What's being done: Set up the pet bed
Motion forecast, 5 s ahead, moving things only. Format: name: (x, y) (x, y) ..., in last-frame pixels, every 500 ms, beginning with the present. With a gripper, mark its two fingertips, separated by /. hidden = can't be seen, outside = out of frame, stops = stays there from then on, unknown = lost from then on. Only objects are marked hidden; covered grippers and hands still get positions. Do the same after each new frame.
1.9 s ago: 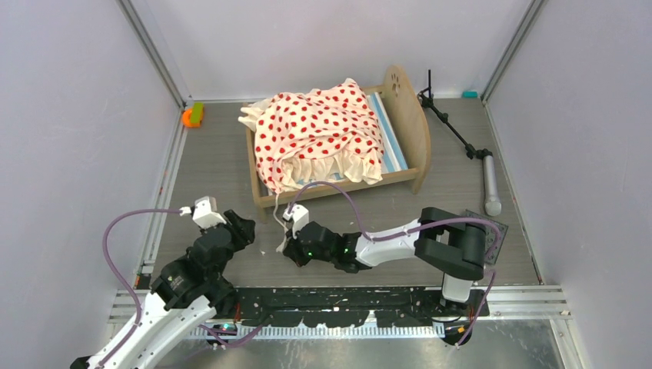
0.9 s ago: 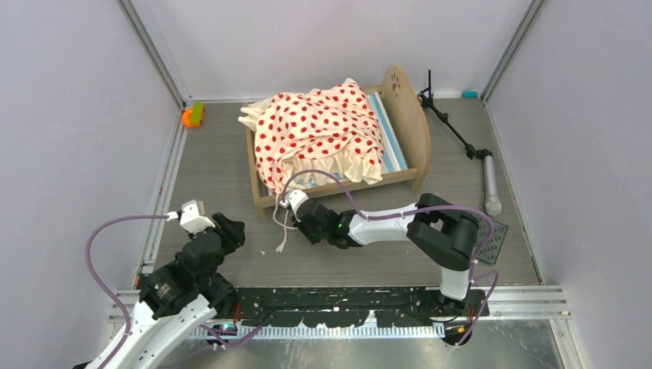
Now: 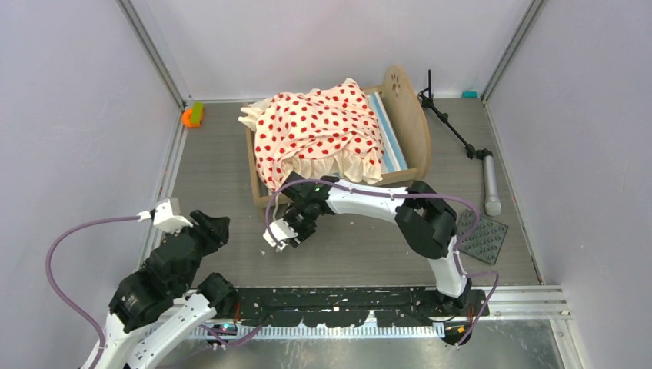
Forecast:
robot's left gripper: (213, 223)/(227, 217) (199, 225)/(212, 218) (198, 225)/(212, 218) (197, 225)/(211, 218) (196, 226)/(209, 218) (196, 226)/(209, 219) (200, 225)/(214, 218) (204, 224)/(219, 217) (205, 224)/(220, 217) (213, 221)/(229, 215) (227, 219)/(243, 215)
robot's right gripper: (296, 240)/(287, 231) (291, 241)/(281, 234) (288, 245)/(278, 239) (291, 244)/(281, 239) (286, 242)/(282, 240) (282, 246)/(282, 246) (274, 247)/(274, 247) (275, 235)/(275, 235) (276, 227)/(276, 227) (280, 223)/(280, 223) (284, 219)/(284, 219)

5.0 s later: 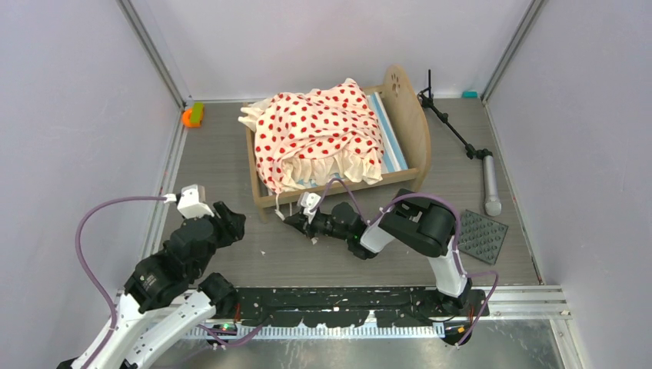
robot's left gripper: (227, 219)/(244, 215) (241, 221)/(257, 218) (244, 222)/(260, 219) (244, 222)/(261, 219) (245, 223)/(261, 220) stops
robot's right gripper: (284, 219)/(284, 219) (288, 218)/(288, 218) (291, 219)/(291, 219) (293, 215)/(293, 215) (292, 208)/(292, 208) (291, 208)/(291, 208) (287, 204)/(287, 204) (284, 206)/(284, 206) (281, 211)/(281, 211) (282, 219)/(282, 219) (278, 213)/(278, 213)

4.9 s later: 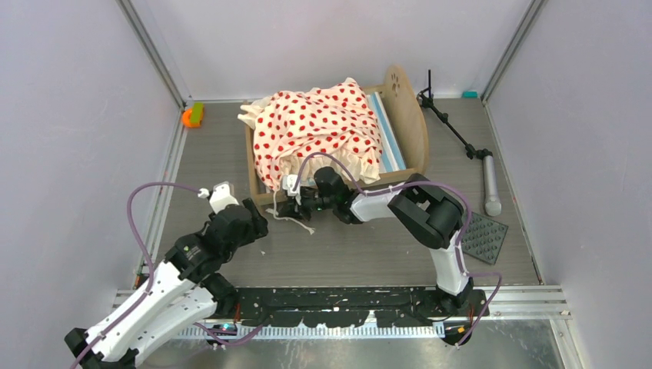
robot's left gripper: (245, 227)/(265, 220) (238, 225)/(257, 214) (237, 228)/(254, 216) (235, 227)/(253, 214) (239, 219)/(255, 204) (249, 216)/(264, 202) (248, 214)/(260, 201) (250, 212)/(260, 201) (257, 210)/(265, 201) (259, 206)/(265, 198) (263, 200)/(265, 198)
robot's right gripper: (279, 213)/(279, 213) (275, 211)/(275, 211) (274, 205)/(274, 205) (272, 206)/(272, 206) stops

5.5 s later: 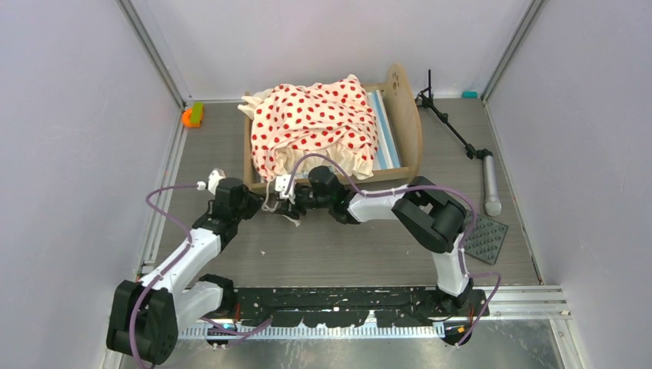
robot's left gripper: (261, 198)/(261, 197) (258, 199)/(259, 198) (258, 199)/(258, 198) (257, 199)/(257, 198) (235, 195)/(235, 195) (213, 186)/(214, 185) (202, 190)/(203, 190) (228, 216)/(236, 204) (256, 209)/(273, 199) (296, 183)/(318, 181) (322, 164)/(339, 165)
robot's right gripper: (275, 211)/(276, 199) (283, 216)/(289, 197) (285, 221)/(292, 204) (291, 217)/(291, 216) (306, 216)/(306, 216) (316, 208)/(316, 208) (318, 208)/(322, 205) (318, 198)/(335, 184) (364, 160)/(389, 155) (359, 157)/(383, 154) (357, 153)/(381, 151)

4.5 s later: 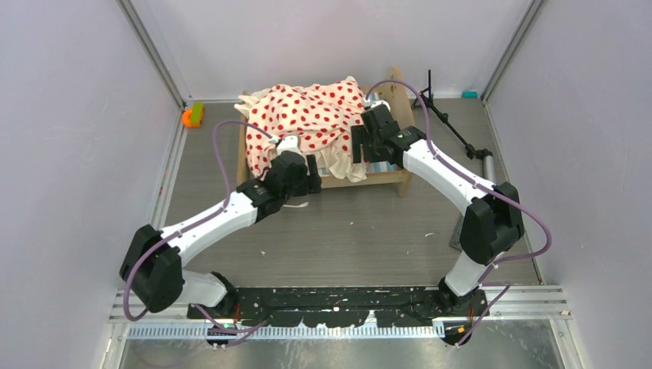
wooden pet bed with striped base: (326, 139) (326, 139) (326, 140) (326, 147) (325, 156) stops
red-dotted cream cushion with ties: (306, 132) (306, 132) (306, 132) (306, 139) (304, 149) (304, 151) (304, 151) (304, 150) (306, 148) (308, 149) (311, 150)
robot's left gripper: (298, 181)/(319, 179) (325, 165)/(342, 167) (340, 175)/(351, 181) (343, 186)/(351, 192) (337, 202)/(345, 209) (332, 201)/(344, 211) (322, 195)/(338, 205) (302, 182)/(325, 190) (296, 183)/(320, 189) (293, 183)/(318, 189) (290, 171)/(317, 177)
robot's right gripper: (359, 157)/(383, 154) (357, 153)/(381, 151) (361, 154)/(385, 152) (363, 154)/(387, 152) (364, 155)/(389, 154) (363, 156)/(388, 155) (354, 173)/(377, 171) (364, 173)/(367, 173) (374, 153)/(374, 153) (380, 157)/(381, 157) (372, 155)/(385, 150)

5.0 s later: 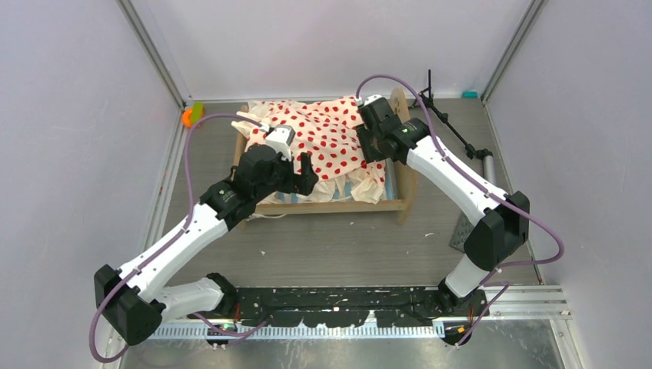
red-dotted cream cushion with ties: (311, 150) (311, 150) (311, 150) (311, 150) (304, 148) (309, 149) (310, 150) (310, 148) (307, 148) (303, 147) (298, 143)
robot's left gripper: (290, 171)/(317, 176) (280, 171)/(307, 174) (304, 167)/(328, 173) (298, 161)/(325, 170) (274, 164)/(304, 173) (303, 156)/(330, 169) (350, 172)/(377, 182) (361, 166)/(390, 169) (362, 170)/(369, 170) (336, 140)/(337, 140) (316, 127)/(317, 127)
robot's right gripper: (371, 155)/(385, 150) (375, 149)/(403, 147) (370, 156)/(392, 157) (372, 174)/(383, 172) (341, 141)/(354, 138) (386, 139)/(411, 137) (427, 146)/(454, 150) (433, 155)/(460, 160) (435, 161)/(462, 166) (409, 175)/(433, 176) (360, 171)/(376, 169)

